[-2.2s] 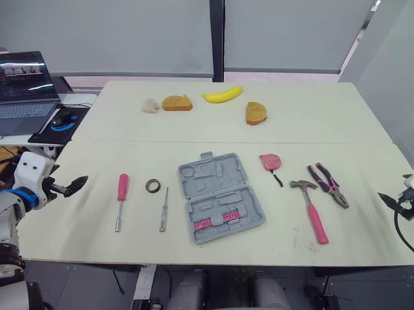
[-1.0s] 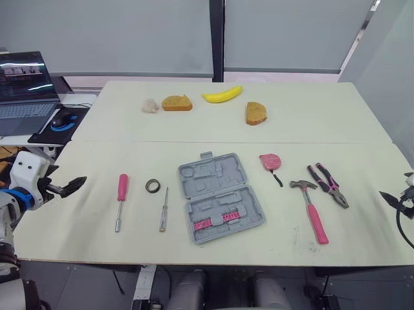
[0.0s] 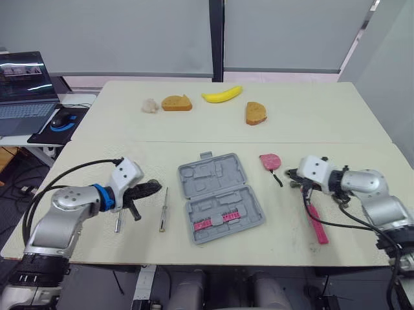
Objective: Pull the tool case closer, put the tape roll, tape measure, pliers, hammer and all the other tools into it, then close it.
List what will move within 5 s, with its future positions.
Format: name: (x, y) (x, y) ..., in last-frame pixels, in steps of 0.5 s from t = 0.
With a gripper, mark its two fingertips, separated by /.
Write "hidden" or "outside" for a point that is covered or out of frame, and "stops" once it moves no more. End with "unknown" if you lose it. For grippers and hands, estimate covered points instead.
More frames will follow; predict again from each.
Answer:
gray plastic tool case: (221, 198) (221, 198) (222, 197) (227, 199) (234, 207) (242, 220) (243, 231) (243, 240) stops
left gripper: (162, 187)/(157, 184) (178, 202)/(175, 200) (189, 200)/(186, 199) (196, 198)/(193, 198) (203, 204)/(200, 202) (211, 212)/(207, 211) (210, 224)/(207, 222) (210, 231)/(207, 229) (211, 234)/(208, 232) (203, 223)/(199, 218) (189, 204)/(183, 194)
right gripper: (285, 172)/(289, 170) (259, 177)/(262, 175) (249, 182)/(252, 180) (251, 188)/(255, 186) (262, 200)/(265, 198) (272, 215)/(275, 213) (273, 226)/(277, 224) (274, 233)/(278, 231) (276, 236)/(279, 234) (287, 227)/(291, 222) (305, 211)/(309, 201)

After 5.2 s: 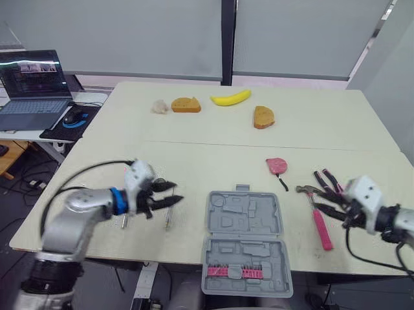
black tape roll: (154, 186) (154, 186) (154, 186) (154, 186) (154, 186) (154, 186) (154, 186) (154, 186) (153, 179) (197, 188) (211, 196)
left gripper: (184, 197)/(177, 185) (154, 195)/(142, 184) (124, 193)/(107, 183) (103, 192)/(84, 183) (123, 194)/(109, 183) (142, 197)/(133, 184) (155, 196)/(150, 185) (158, 191)/(155, 186) (159, 185)/(156, 180) (203, 195)/(200, 190) (216, 202)/(213, 197)
right gripper: (312, 204)/(317, 193) (312, 198)/(321, 183) (311, 193)/(325, 174) (304, 188)/(322, 165) (274, 187)/(290, 162) (244, 187)/(258, 158) (227, 187)/(240, 156) (229, 188)/(243, 158) (235, 200)/(246, 170) (240, 208)/(250, 177) (241, 210)/(252, 179)

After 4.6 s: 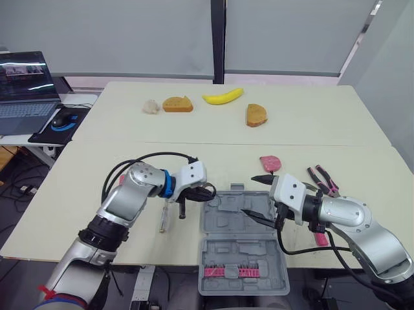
black tape roll: (208, 191) (212, 197) (213, 200) stops
left gripper: (214, 198)/(211, 192) (217, 203)/(214, 198) (218, 205)/(215, 200) (218, 206)/(215, 201) (220, 204)/(217, 197) (220, 198)/(217, 187) (222, 197)/(218, 187) (219, 199)/(215, 189) (216, 191)/(211, 181) (190, 176)/(180, 159) (92, 185)/(73, 175)
right gripper: (241, 209)/(251, 178) (241, 211)/(252, 180) (241, 210)/(252, 180) (240, 209)/(252, 179) (240, 208)/(252, 178) (240, 207)/(251, 178) (243, 209)/(254, 180) (247, 207)/(259, 179) (255, 201)/(266, 174) (288, 192)/(302, 167) (367, 203)/(386, 187)

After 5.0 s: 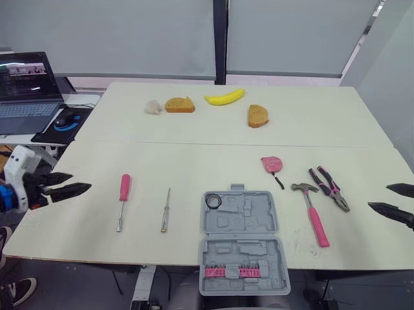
pink tape measure: (272, 163) (272, 163) (272, 163) (272, 163) (272, 163) (272, 163) (272, 163) (275, 178) (288, 204) (295, 231) (296, 236)
left gripper: (92, 185)/(73, 175) (86, 189)/(67, 180) (159, 182)/(146, 163) (233, 175)/(224, 146) (242, 183)/(233, 153) (243, 184)/(234, 155) (241, 185)/(232, 156) (243, 193)/(236, 164) (249, 206)/(243, 175) (251, 214)/(247, 182) (249, 220)/(248, 187)
right gripper: (367, 203)/(386, 187) (368, 198)/(386, 181) (325, 188)/(340, 176) (281, 178)/(293, 170) (274, 177)/(283, 175) (269, 178)/(277, 173) (272, 174)/(275, 173) (280, 189)/(282, 188) (295, 217)/(297, 216) (297, 246)/(299, 244) (298, 251)/(300, 229)

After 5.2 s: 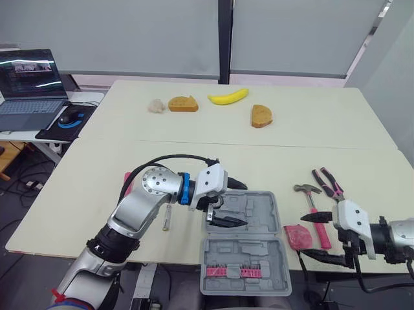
pink tape measure: (296, 236) (296, 236) (296, 236) (295, 235) (293, 219) (280, 198) (265, 200) (260, 203) stops
left gripper: (248, 223)/(248, 189) (246, 230)/(249, 194) (244, 238)/(250, 199) (243, 242)/(250, 202) (240, 234)/(243, 196) (232, 218)/(228, 184) (229, 217)/(223, 185) (226, 220)/(221, 187) (226, 220)/(221, 187) (228, 218)/(224, 185) (229, 216)/(225, 182)
right gripper: (299, 251)/(300, 219) (300, 251)/(296, 220) (301, 251)/(292, 221) (298, 249)/(290, 222) (293, 232)/(290, 208) (280, 210)/(280, 188) (265, 212)/(265, 190) (260, 214)/(260, 192) (260, 214)/(260, 188) (258, 211)/(258, 185) (255, 206)/(256, 190)

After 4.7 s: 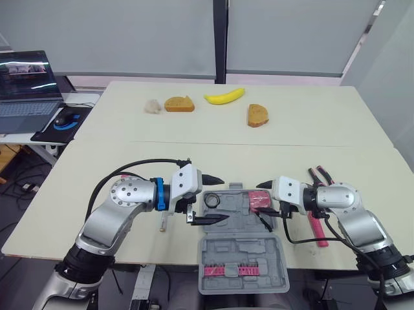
left gripper: (230, 216)/(225, 183) (229, 216)/(224, 182) (226, 213)/(222, 180) (224, 210)/(219, 179) (150, 190)/(137, 167) (88, 191)/(67, 176) (123, 193)/(106, 173) (180, 195)/(169, 166) (237, 196)/(232, 158) (250, 198)/(245, 159) (251, 198)/(245, 159)
right gripper: (256, 209)/(256, 187) (254, 203)/(256, 192) (254, 200)/(256, 189) (254, 196)/(257, 186) (307, 191)/(320, 170) (357, 191)/(375, 173) (359, 196)/(379, 180) (352, 202)/(371, 186) (344, 208)/(364, 192) (328, 206)/(347, 193) (324, 201)/(339, 192)

